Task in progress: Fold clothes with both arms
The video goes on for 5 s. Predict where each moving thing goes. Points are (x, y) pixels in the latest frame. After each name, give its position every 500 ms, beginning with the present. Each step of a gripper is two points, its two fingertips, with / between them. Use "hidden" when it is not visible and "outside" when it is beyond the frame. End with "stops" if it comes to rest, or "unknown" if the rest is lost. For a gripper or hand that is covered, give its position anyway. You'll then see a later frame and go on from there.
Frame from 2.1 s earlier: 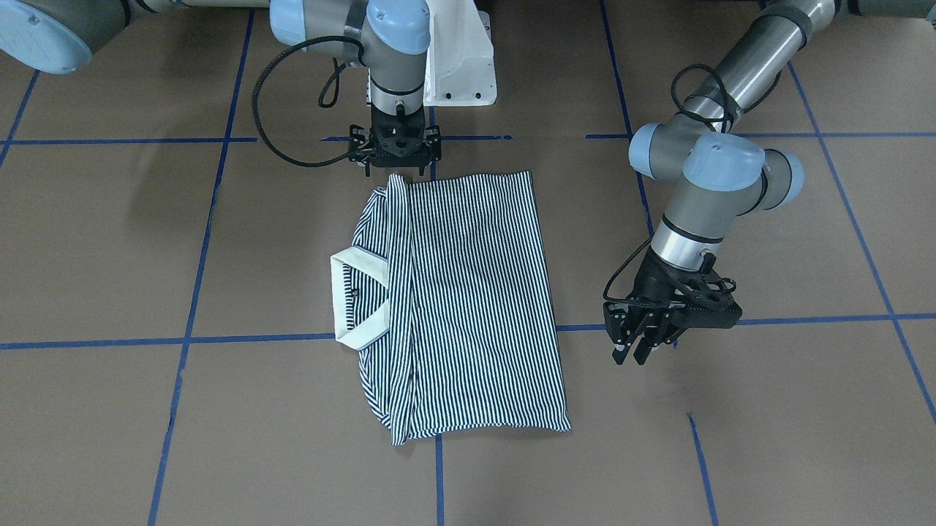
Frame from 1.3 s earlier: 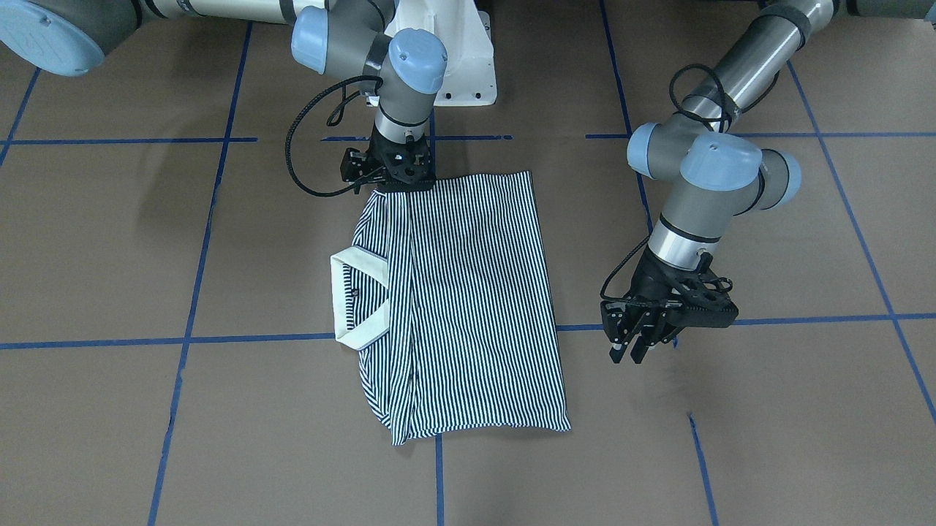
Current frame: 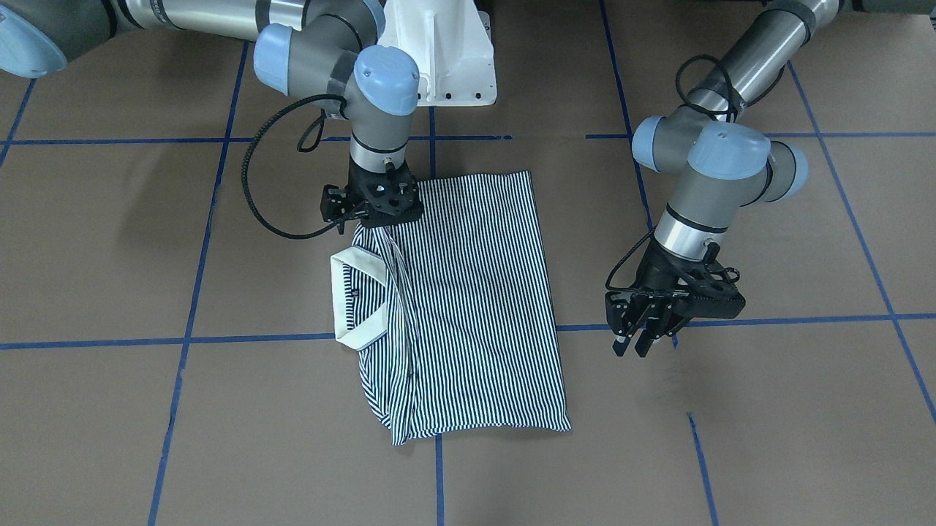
robot's left gripper: (637, 357)/(616, 356) (640, 354)/(619, 353) (640, 353)/(618, 353) (642, 349)/(621, 348) (641, 346)/(620, 345) (641, 346)/(619, 344) (639, 345)/(618, 344) (638, 345)/(617, 343) (636, 341)/(615, 340) (592, 252)/(574, 251) (549, 185)/(530, 185)
robot's right gripper: (390, 222)/(341, 230) (407, 249)/(358, 258) (363, 277)/(311, 285) (358, 258)/(303, 264) (404, 229)/(358, 219) (403, 218)/(371, 200) (395, 213)/(367, 196) (388, 210)/(371, 199) (387, 199)/(385, 198) (385, 188)/(383, 187) (384, 186)/(383, 185)

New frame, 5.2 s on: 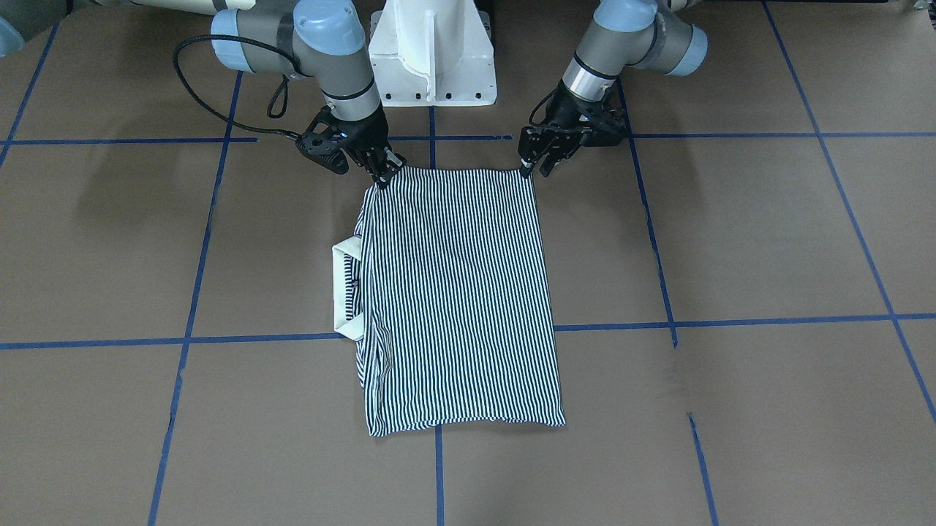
striped shirt with white collar: (453, 301) (453, 301) (452, 301) (447, 302) (442, 303) (443, 314) (446, 332) (448, 344) (449, 352) stops
robot's left gripper: (541, 178)/(522, 179) (529, 174)/(511, 176) (516, 174)/(516, 174) (508, 146)/(507, 146) (507, 181)/(506, 181) (532, 268)/(531, 268) (546, 369)/(545, 369) (587, 427)/(567, 428) (592, 363)/(576, 362) (637, 303)/(637, 303) (824, 303)/(823, 302)
robot's right gripper: (384, 186)/(383, 185) (384, 186)/(382, 185) (383, 187)/(381, 186) (370, 166)/(368, 165) (371, 199)/(369, 198) (376, 295)/(374, 293) (385, 381)/(380, 376) (378, 431)/(347, 394) (360, 410)/(323, 371) (223, 380)/(182, 354) (20, 351)/outside

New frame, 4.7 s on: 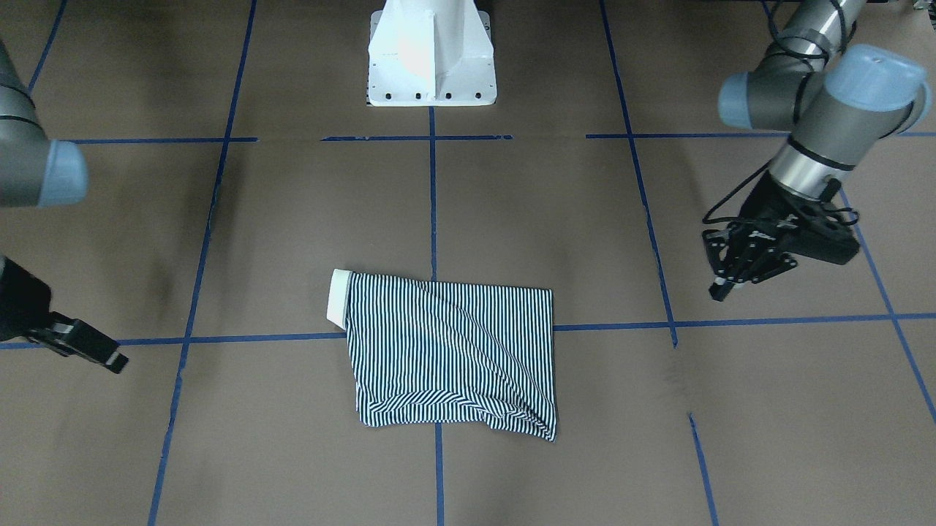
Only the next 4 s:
robot's left gripper: (708, 301)/(708, 300) (899, 300)/(890, 298) outside outside outside stops
robot's right gripper: (130, 368)/(83, 353) outside outside outside outside outside outside outside outside

